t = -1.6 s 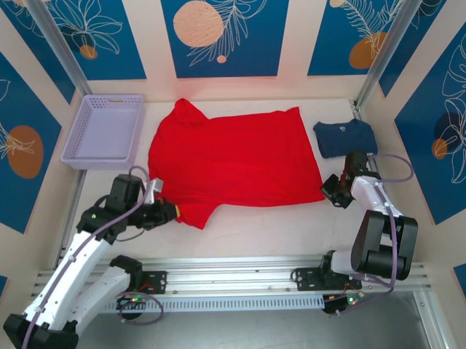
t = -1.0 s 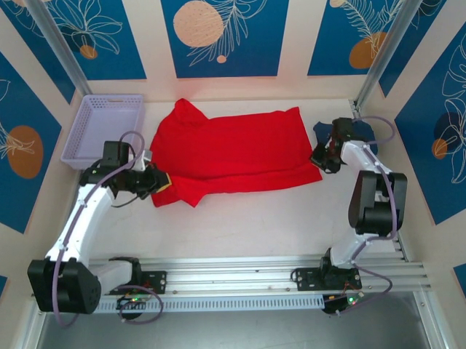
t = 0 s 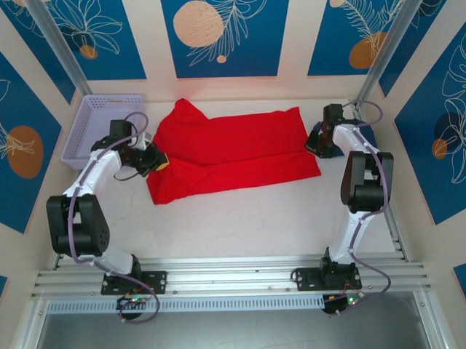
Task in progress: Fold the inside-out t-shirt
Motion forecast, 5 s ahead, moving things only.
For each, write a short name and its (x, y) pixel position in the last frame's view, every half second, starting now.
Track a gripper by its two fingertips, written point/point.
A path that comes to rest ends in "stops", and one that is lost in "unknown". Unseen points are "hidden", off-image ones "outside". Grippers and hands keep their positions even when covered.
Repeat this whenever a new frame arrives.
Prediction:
robot's left gripper: (168, 163)/(168, 163) (168, 155)/(168, 155) (165, 154)/(171, 148) (160, 179)/(169, 169) (164, 189)/(173, 179) stops
robot's right gripper: (311, 151)/(311, 151) (308, 147)/(309, 147) (305, 141)/(311, 143) (230, 159)/(241, 153) (191, 181)/(197, 170) (188, 180)/(192, 172) (200, 159)/(201, 158) (222, 135)/(228, 135) (187, 155)/(193, 155) (191, 159)/(197, 159) (182, 147)/(188, 149)

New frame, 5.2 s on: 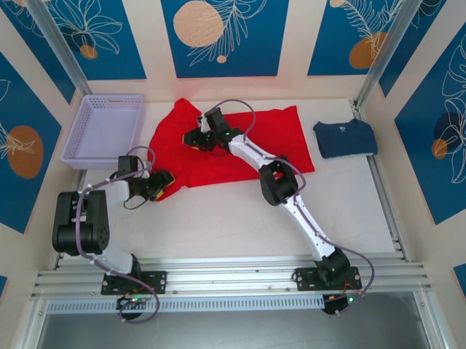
red t-shirt: (227, 149) (228, 150) (229, 150) (228, 158) (227, 161) (227, 161) (227, 161) (227, 161) (227, 169) (227, 179) (228, 182)
robot's left gripper: (164, 190)/(173, 181) (163, 191)/(172, 181) (161, 191)/(170, 182) (156, 200)/(168, 191) (171, 175)/(183, 169) (177, 164)/(189, 158) (176, 150)/(187, 143) (168, 167)/(180, 160) (166, 197)/(178, 190) (157, 196)/(171, 189) (168, 126)/(181, 120)
robot's right gripper: (183, 141)/(189, 144) (206, 143)/(213, 146) (260, 161)/(266, 164) (268, 180)/(274, 183) (266, 177)/(272, 180) (266, 177)/(272, 180) (266, 177)/(273, 180) (274, 166)/(281, 170) (288, 179)/(294, 183) (290, 191)/(299, 196) (275, 147)/(290, 151)

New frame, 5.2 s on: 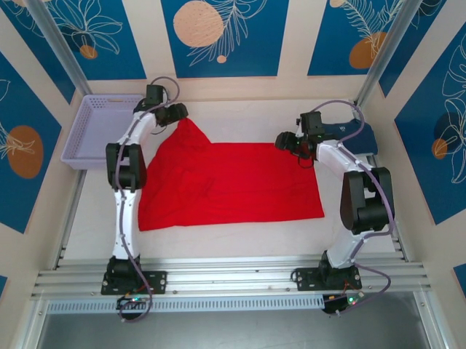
robot's left gripper: (172, 119)/(184, 113) (181, 119)/(191, 114) (190, 121)/(192, 120) (192, 119)/(192, 119) (192, 115)/(192, 115) (185, 100)/(185, 100) (181, 109)/(181, 109) (169, 125)/(170, 125) (165, 143)/(165, 143) (163, 150)/(163, 150) (163, 168)/(163, 168)
robot's right gripper: (279, 143)/(294, 149) (280, 144)/(294, 150) (284, 141)/(298, 147) (300, 135)/(311, 142) (302, 140)/(306, 143) (304, 141)/(305, 141) (307, 139)/(307, 139) (311, 148)/(311, 148) (309, 157)/(310, 158) (314, 160)/(315, 160) (316, 171)/(317, 171)

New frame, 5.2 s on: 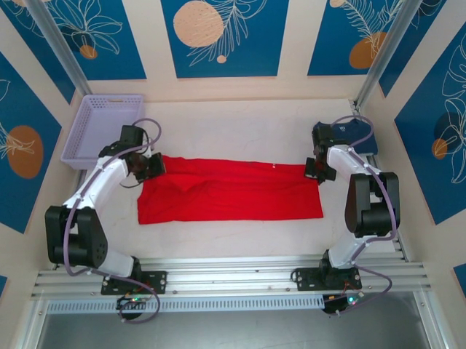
robot's left gripper: (162, 172)/(162, 172) (166, 183)/(166, 183) (168, 180)/(168, 180) (168, 181)/(168, 180) (167, 180)/(167, 180) (167, 181)/(168, 180) (161, 196)/(167, 193) (160, 187)/(170, 182) (159, 195)/(169, 191) (165, 199)/(165, 199) (161, 201)/(161, 201)
robot's right gripper: (317, 177)/(317, 177) (297, 173)/(311, 173) (195, 202)/(210, 183) (170, 196)/(185, 175) (174, 185)/(189, 168) (187, 182)/(197, 171) (201, 204)/(208, 191) (204, 192)/(213, 185) (200, 198)/(209, 195) (205, 199)/(205, 198) (210, 199)/(210, 199)

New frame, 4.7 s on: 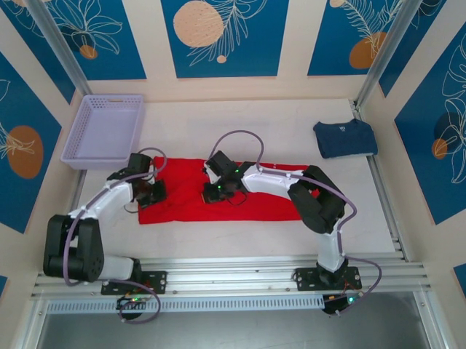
red t-shirt: (229, 191) (229, 193) (228, 193) (228, 193) (229, 193) (233, 193) (234, 193) (215, 192) (178, 188) (179, 189) (193, 190)
robot's left gripper: (164, 198)/(164, 198) (159, 208)/(164, 206) (141, 201)/(159, 194) (139, 193)/(162, 186) (146, 193)/(169, 187) (165, 192)/(174, 190) (177, 194)/(177, 194) (150, 181)/(150, 181) (119, 158)/(119, 158) (128, 158)/(128, 158) (173, 162)/(173, 162)
robot's right gripper: (206, 198)/(207, 198) (207, 200)/(210, 199) (192, 197)/(196, 197) (202, 203)/(207, 202) (205, 203)/(210, 202) (205, 202)/(211, 201) (216, 190)/(223, 189) (247, 173)/(258, 174) (247, 177)/(257, 178) (240, 187)/(245, 187) (239, 186)/(244, 186)

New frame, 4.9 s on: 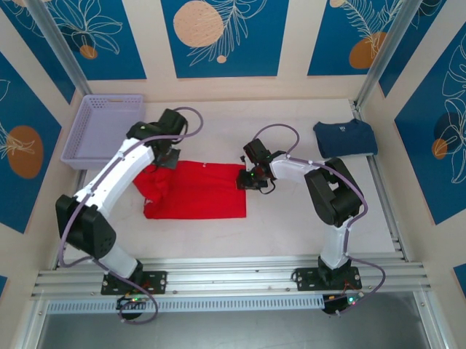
red t-shirt: (191, 190) (198, 189) (204, 189) (206, 189) (208, 189) (217, 189) stops
robot's left gripper: (161, 160)/(162, 160) (220, 177)/(227, 179) (203, 174)/(226, 177) (196, 198)/(216, 195) (234, 206)/(252, 210) (241, 193)/(259, 206) (226, 189)/(245, 200) (189, 187)/(209, 182) (188, 198)/(208, 194) (186, 183)/(207, 181) (188, 188)/(207, 186)
robot's right gripper: (240, 186)/(245, 186) (246, 183)/(253, 184) (255, 171)/(266, 174) (221, 173)/(239, 171) (242, 166)/(253, 166) (249, 168)/(263, 170) (253, 183)/(268, 185) (240, 205)/(257, 198) (261, 205)/(278, 205) (244, 206)/(258, 206) (246, 189)/(256, 191)

